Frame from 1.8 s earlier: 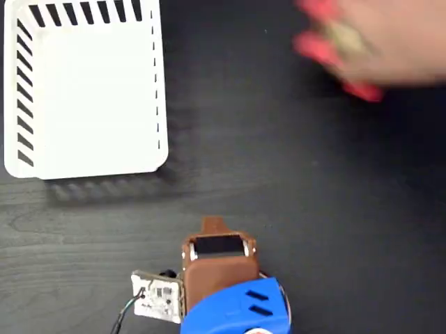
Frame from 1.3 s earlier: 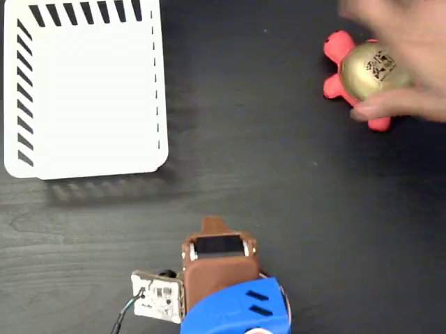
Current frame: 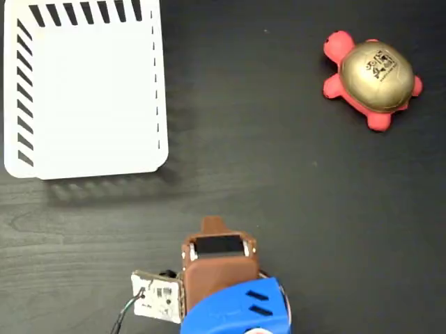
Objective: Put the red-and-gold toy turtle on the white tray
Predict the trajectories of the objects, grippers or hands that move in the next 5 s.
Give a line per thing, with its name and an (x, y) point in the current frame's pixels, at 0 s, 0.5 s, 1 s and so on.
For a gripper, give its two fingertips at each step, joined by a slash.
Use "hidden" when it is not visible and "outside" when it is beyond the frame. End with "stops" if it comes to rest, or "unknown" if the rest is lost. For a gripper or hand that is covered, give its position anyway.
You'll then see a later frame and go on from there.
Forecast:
brown robot gripper: (209, 218)/(217, 218) (209, 218)/(217, 218) (209, 218)/(217, 218) (239, 162)/(247, 163) (273, 98)/(282, 99) (313, 46)/(326, 49) (350, 53)/(387, 60) (348, 68)/(401, 78) (346, 71)/(405, 84) (349, 75)/(405, 88) (349, 75)/(404, 90)

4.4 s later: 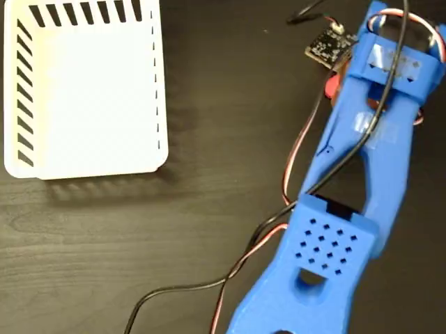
red-and-gold toy turtle: (375, 79) (375, 82) (375, 83) hidden hidden hidden hidden hidden hidden hidden (93, 83)
brown robot gripper: (348, 75)/(406, 88) (349, 75)/(404, 90) (338, 74)/(392, 89) (253, 64)/(310, 69) (161, 73)/(217, 65) (71, 96)/(121, 75) (69, 95)/(121, 75) (78, 83)/(128, 66) (90, 69)/(136, 57) (105, 61)/(145, 55) (167, 143)/(176, 139)

